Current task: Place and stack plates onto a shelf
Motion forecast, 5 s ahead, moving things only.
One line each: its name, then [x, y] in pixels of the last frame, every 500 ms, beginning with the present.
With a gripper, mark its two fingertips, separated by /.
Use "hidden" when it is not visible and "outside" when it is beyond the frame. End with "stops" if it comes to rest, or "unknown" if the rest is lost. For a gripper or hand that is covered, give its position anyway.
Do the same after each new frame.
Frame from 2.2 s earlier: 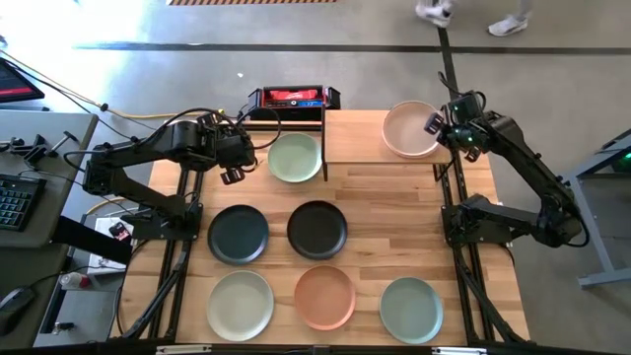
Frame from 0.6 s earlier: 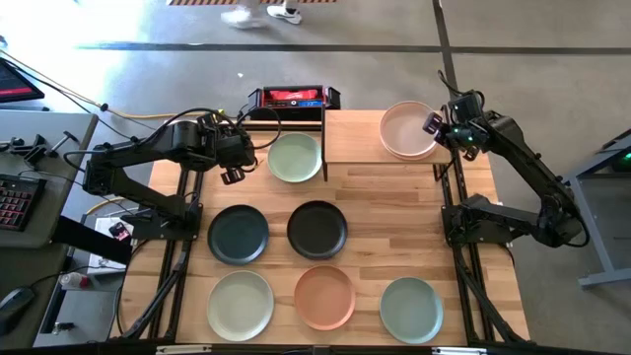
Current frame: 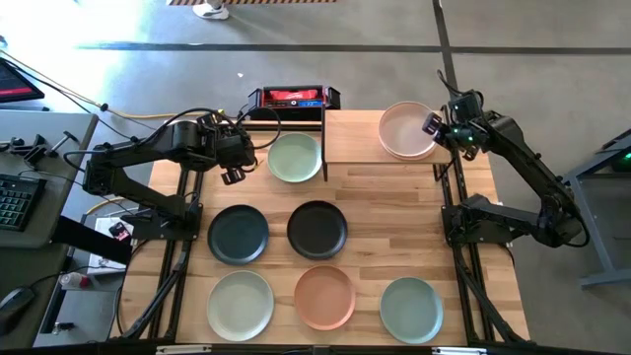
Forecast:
robot's right gripper: [434, 139]/[434, 139] [434, 139]/[434, 139] [434, 140]/[434, 140] [433, 144]/[433, 144] [433, 144]/[433, 144] [433, 144]/[433, 144] [433, 144]/[433, 144] [431, 142]/[436, 145] [429, 143]/[436, 146] [435, 138]/[441, 141] [419, 144]/[423, 146]

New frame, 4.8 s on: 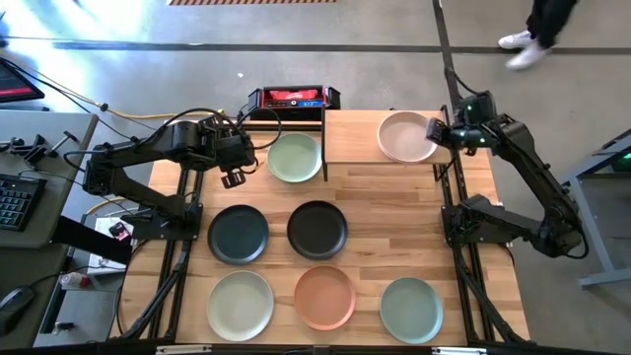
robot's left gripper: [233, 143]/[237, 152] [233, 143]/[237, 152] [234, 143]/[237, 152] [241, 141]/[245, 150] [244, 140]/[249, 149] [244, 140]/[249, 149] [244, 140]/[248, 149] [244, 140]/[248, 149] [244, 140]/[248, 149] [245, 140]/[249, 149] [256, 136]/[260, 145]
robot's right gripper: [427, 138]/[433, 140] [409, 155]/[414, 157] [409, 165]/[414, 167] [410, 162]/[416, 164] [409, 159]/[416, 161] [399, 155]/[405, 158] [376, 150]/[382, 152] [374, 148]/[380, 149] [381, 148]/[387, 150] [372, 149]/[378, 150] [358, 190]/[361, 188]

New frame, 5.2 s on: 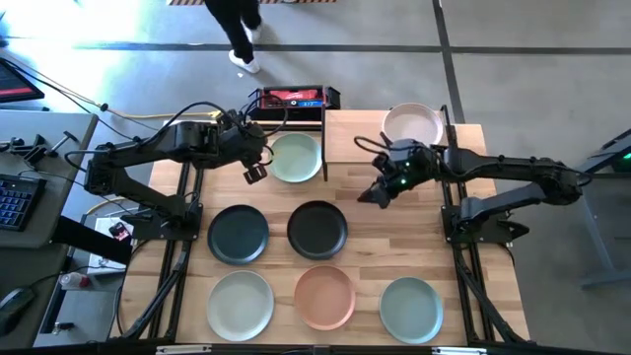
salmon plate: [324, 297] [324, 297] [324, 297] [324, 297] [324, 297] [324, 297] [325, 295] [326, 293] [327, 290] [343, 252] [371, 194]
robot's left gripper: [258, 137]/[262, 146] [264, 170]/[269, 177] [257, 200]/[262, 208] [255, 213]/[259, 221] stops
robot's right gripper: [358, 198]/[361, 195] [353, 215]/[356, 211] [349, 248]/[353, 244] [349, 274]/[354, 270] [348, 282]/[352, 278] [345, 281]/[350, 277] [346, 280]/[351, 277] [349, 278]/[349, 278] [350, 273]/[350, 273] [369, 242]/[369, 242] [401, 188]/[401, 188]

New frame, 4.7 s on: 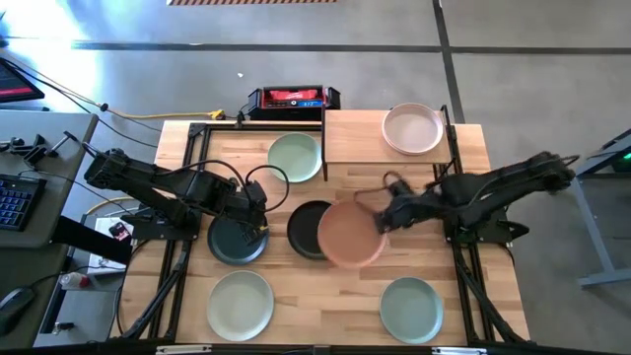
salmon plate: [351, 234] [385, 168] [395, 151] [404, 134] [411, 123] stops
robot's left gripper: [255, 211]/[260, 219] [255, 211]/[260, 219] [256, 211]/[260, 219] [256, 211]/[259, 219] [256, 211]/[259, 219] [256, 211]/[259, 219] [256, 210]/[260, 218] [256, 210]/[260, 218] [255, 210]/[260, 218] [246, 231]/[251, 239] [243, 234]/[246, 242]
robot's right gripper: [381, 220]/[381, 220] [416, 170]/[416, 170] [440, 145]/[440, 145] [438, 134]/[438, 134] [438, 135]/[438, 135] [438, 134]/[439, 135] [435, 134]/[439, 137] [436, 135]/[440, 138] [414, 162]/[418, 164] [408, 180]/[412, 180] [400, 189]/[404, 189]

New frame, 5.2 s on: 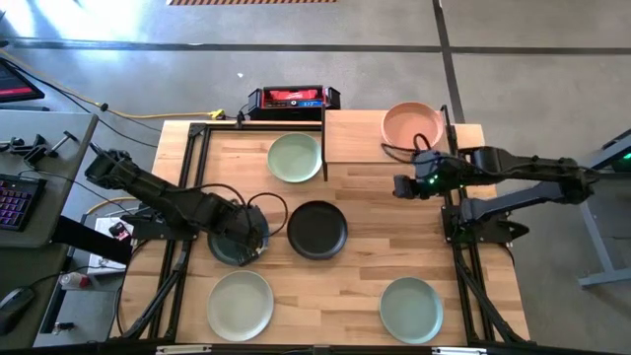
light teal plate: [411, 310] [411, 310] [411, 310] [411, 310] [411, 310] [411, 310] [411, 310] [411, 310] [411, 311] [407, 316] [400, 319]
robot's left gripper: [250, 233]/[253, 241] [268, 237]/[270, 246] stops
robot's right gripper: [393, 193]/[398, 193] [375, 228]/[379, 226] [378, 257]/[382, 254] [385, 276]/[388, 271] [389, 277]/[389, 271] [388, 286]/[387, 279] [392, 287]/[390, 281] [393, 286]/[391, 279] [392, 288]/[391, 282] [394, 286]/[394, 285] [395, 285]/[395, 285]

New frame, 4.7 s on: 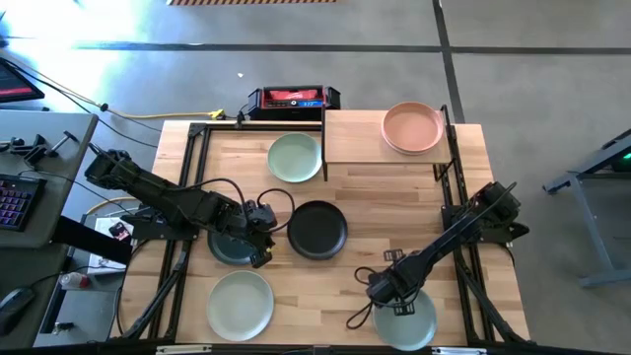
light teal plate: [405, 318] [396, 319] [384, 312] [376, 293] [360, 252] [366, 191] [394, 131] [400, 129] [405, 127] [410, 125] [412, 126]
robot's right gripper: [395, 286]/[395, 286] [395, 286]/[395, 286] [394, 283]/[394, 283] [392, 268]/[392, 268] [385, 235]/[385, 235] [394, 186]/[394, 186] [421, 143]/[421, 143] [434, 133]/[434, 133] [435, 138]/[435, 138] [436, 138]/[436, 138] [441, 138]/[441, 138]

